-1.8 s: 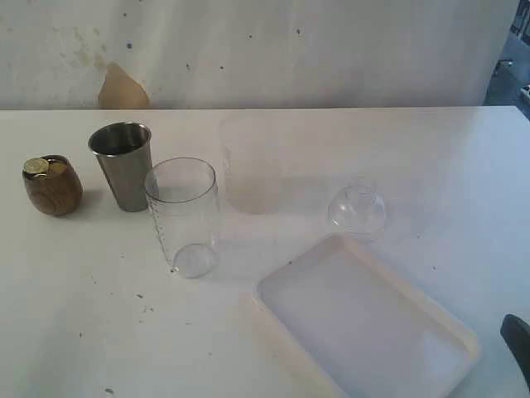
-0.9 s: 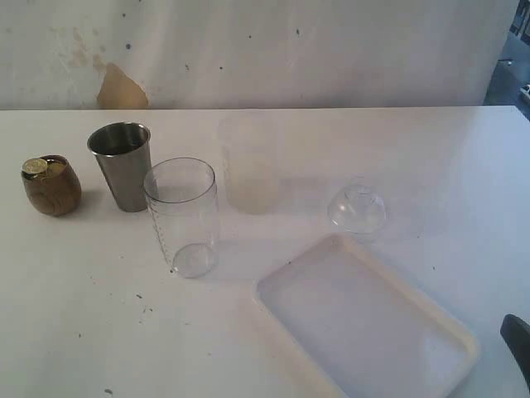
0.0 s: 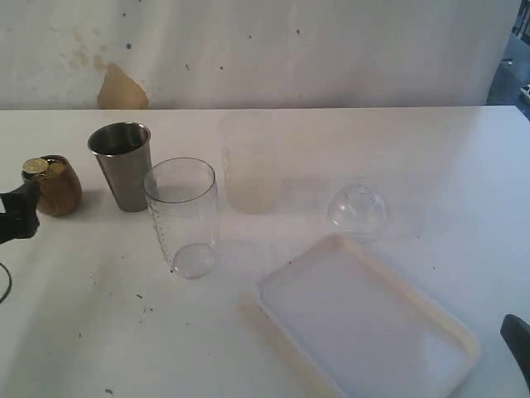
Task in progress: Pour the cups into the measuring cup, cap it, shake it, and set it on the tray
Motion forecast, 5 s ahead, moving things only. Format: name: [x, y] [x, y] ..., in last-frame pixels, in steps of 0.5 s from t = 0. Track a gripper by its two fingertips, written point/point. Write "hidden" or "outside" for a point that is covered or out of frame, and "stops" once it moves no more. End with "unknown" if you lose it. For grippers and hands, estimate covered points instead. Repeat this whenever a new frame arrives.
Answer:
wooden cup: [52, 186] [54, 184] [56, 182] [55, 180] [18, 151] [35, 113] [101, 93] [148, 94] [151, 104] [147, 120] [154, 125]
gold coin: [36, 166] [35, 164] [34, 163] hidden hidden [18, 74] [84, 63] [141, 66] [147, 77] [145, 99] [155, 108]
gold coin: [56, 168] [55, 166] [54, 163] [53, 162] [13, 131] [37, 89] [107, 78] [159, 89] [160, 103] [152, 129] [157, 138]
robot's left gripper: outside/[50, 189] [29, 193]/[90, 188] [43, 175]/[99, 170] [52, 168]/[97, 167] outside/[52, 140] [17, 88]/[75, 94] [113, 67]/[166, 98] [168, 62]/[210, 108] [161, 57]/[200, 105] [170, 90]/[192, 148] [181, 90]/[192, 153]

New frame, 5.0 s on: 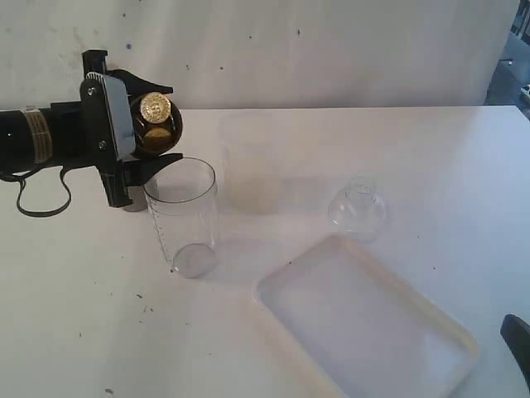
wooden cup: [154, 125] [152, 117] [153, 118] [157, 122] [160, 122] [162, 119] [163, 120] [166, 117] [168, 121] stops
gold coin: [155, 108] [190, 177] [200, 244] [202, 257] stops
gold coin: [157, 138] [156, 130] [157, 123] [162, 127] [167, 127] [171, 124] [171, 127] [176, 124] [177, 135] [177, 142] [177, 143]
pile of brown pieces: hidden hidden [152, 129] [155, 133] [158, 133] [161, 130] [161, 132] [165, 129] [164, 140] [164, 145] [166, 153]
robot's left gripper: [181, 90]/[192, 153] [177, 81]/[189, 143] [182, 82]/[186, 143] [193, 88]/[190, 145] [196, 84]/[188, 136] [200, 81]/[196, 136] [202, 83]/[194, 135] [208, 80]/[201, 131] [213, 99]/[196, 141] stops

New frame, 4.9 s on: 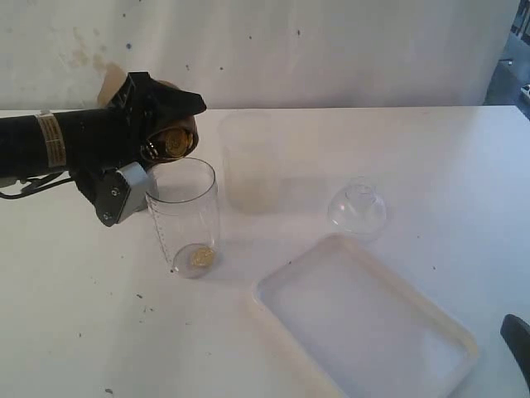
wooden cup: [168, 123] [168, 121] [167, 120] [167, 119] [168, 121] [153, 90] [148, 54] [118, 57] [78, 123] [38, 204] [56, 231]
pile of brown pieces: [164, 145] [174, 186] [184, 227] [190, 252] stops
robot's left gripper: [214, 100]/[196, 140] [216, 103]/[195, 137] [217, 106]/[194, 134] [216, 104]/[195, 137] [214, 100]/[196, 140] [187, 55]/[203, 120] [157, 2]/[202, 33] [141, 20]/[184, 30] [23, 115]/[75, 115] [49, 186]/[96, 187] [72, 209]/[116, 218]

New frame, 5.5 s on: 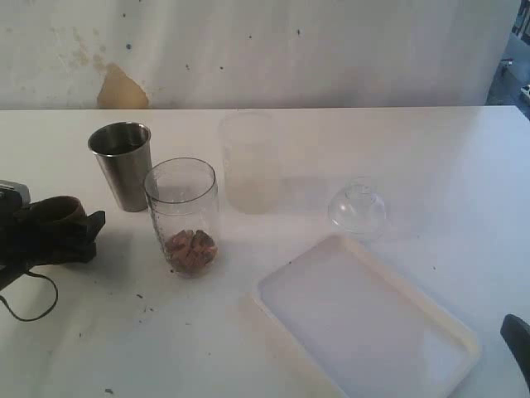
robot's left gripper: [70, 207]/[118, 217] [52, 170]/[115, 184] outside outside [54, 117]/[98, 128] [92, 160]/[144, 184] [88, 158]/[142, 176] [97, 156]/[149, 174] [112, 147]/[160, 166] [128, 143]/[172, 164] [135, 141]/[177, 163]

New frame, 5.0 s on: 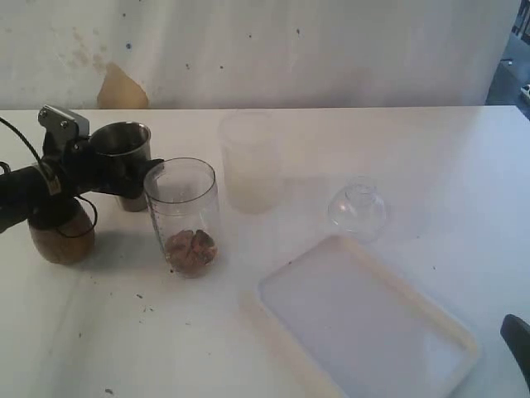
steel cup: [123, 166] [123, 140] [122, 115] [122, 83] [127, 84] [131, 98] [130, 99] [130, 101] stops
robot's left gripper: [135, 141]/[177, 163] [144, 141]/[175, 158] [142, 113]/[174, 137] [137, 35]/[169, 64] [157, 57]/[178, 104] [157, 65]/[176, 118] [154, 71]/[170, 130] [157, 75]/[169, 136] [158, 74]/[167, 137] [157, 70]/[170, 132] [159, 71]/[171, 134]

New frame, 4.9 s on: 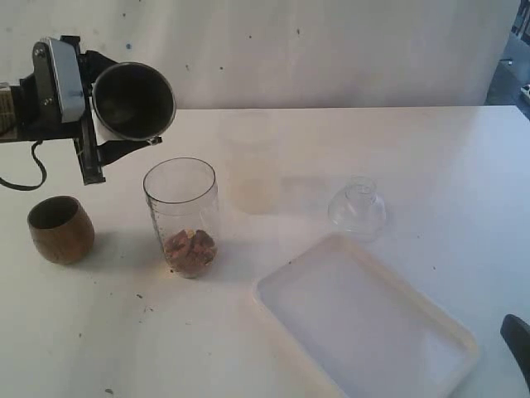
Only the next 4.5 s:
steel cup: [133, 103] [134, 99] [133, 94] [140, 95] [153, 99] [155, 103] [155, 107] [156, 105] [130, 97] [128, 112]
gold coin: hidden hidden hidden hidden hidden hidden [172, 237] [175, 229] [174, 246] [173, 255]
pile of brown pieces: [190, 252] [190, 252] [190, 252] [191, 252] [191, 250] [191, 248] [191, 245] [190, 239] [189, 234] [188, 230]
robot's left gripper: [158, 72]/[171, 134] [160, 67]/[172, 131] [157, 57]/[172, 121] [178, 61]/[190, 125] [176, 60]/[187, 124] [178, 60]/[185, 124] [181, 61]/[183, 122] [184, 59]/[185, 120] [154, 62]/[184, 104] [152, 102]/[186, 113]

